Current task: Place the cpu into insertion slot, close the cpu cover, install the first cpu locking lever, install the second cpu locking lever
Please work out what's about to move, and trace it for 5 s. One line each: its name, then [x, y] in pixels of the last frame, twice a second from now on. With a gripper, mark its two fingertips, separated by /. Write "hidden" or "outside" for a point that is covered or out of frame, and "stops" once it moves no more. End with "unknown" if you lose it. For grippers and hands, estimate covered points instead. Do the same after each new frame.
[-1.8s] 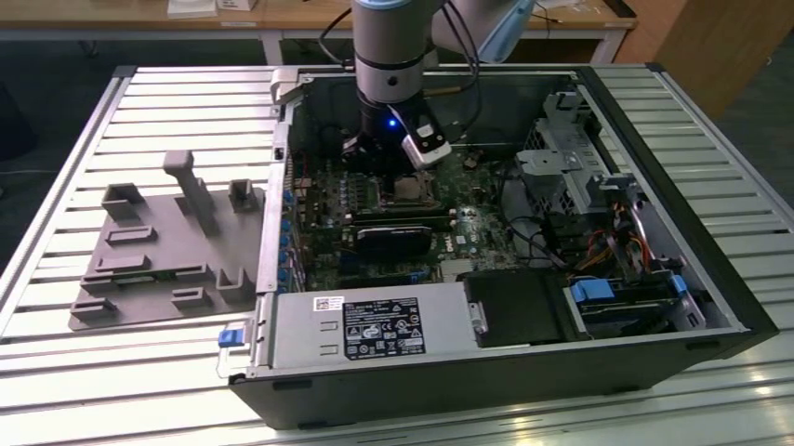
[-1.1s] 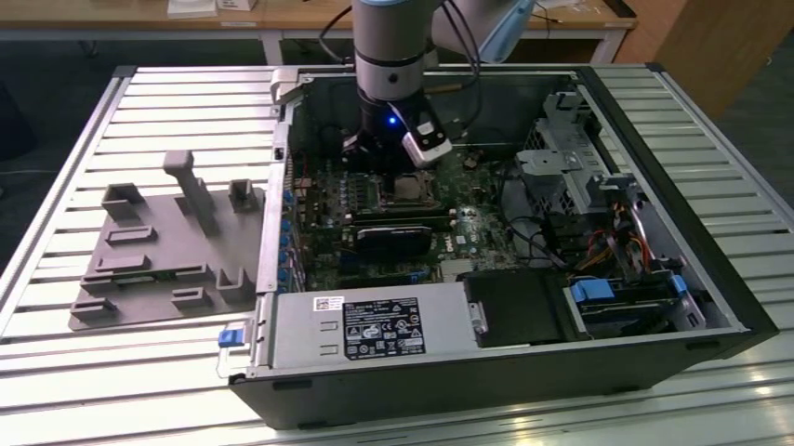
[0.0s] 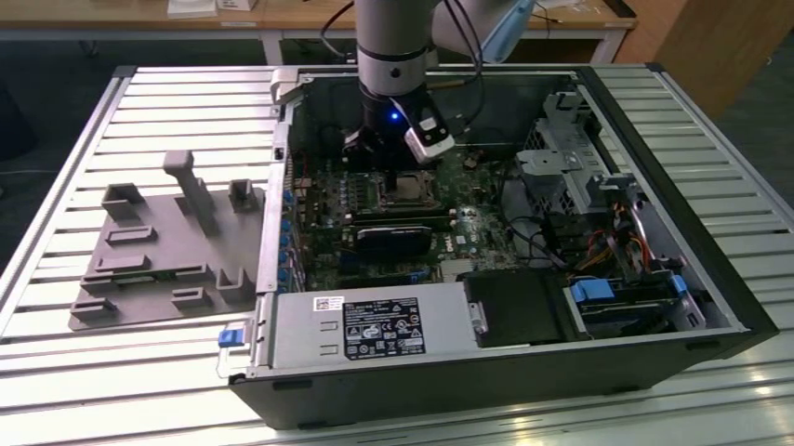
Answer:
gripper: [392, 191]/[392, 191] [400, 191]/[400, 191] [404, 190]/[404, 190] [405, 189]/[404, 189] [406, 182]/[405, 182] [407, 176]/[407, 176] [408, 172]/[408, 172] [408, 172]/[408, 172] [408, 172]/[408, 172] [405, 172]/[405, 172] [397, 173]/[397, 173]

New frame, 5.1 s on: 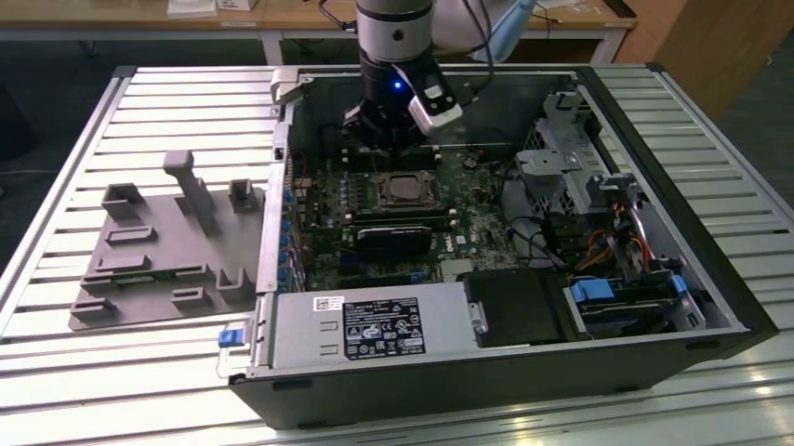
gripper: [395, 173]/[395, 173] [386, 173]/[385, 173] [377, 174]/[376, 174] [370, 173]/[370, 173] [368, 169]/[367, 169] [366, 162]/[366, 163] [365, 159]/[365, 159] [365, 156]/[364, 156] [365, 155]/[364, 155] [367, 154]/[366, 154] [372, 154]/[371, 154]

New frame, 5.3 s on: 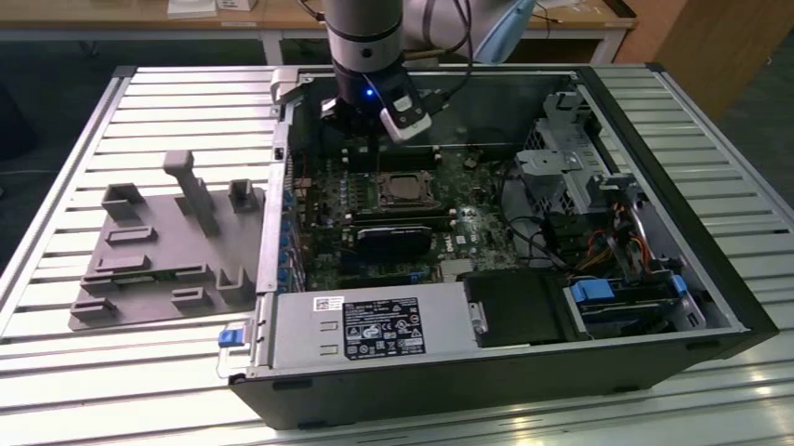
metal cpu locking lever: [378, 160] [384, 161] [389, 162] [394, 164] stops
gripper: [376, 154]/[375, 154] [382, 154]/[382, 154] [385, 154]/[385, 154] [385, 154]/[385, 154] [388, 156]/[387, 156] [391, 157]/[391, 157] [394, 158]/[394, 158] [398, 159]/[398, 160] [400, 162]/[400, 162] stops

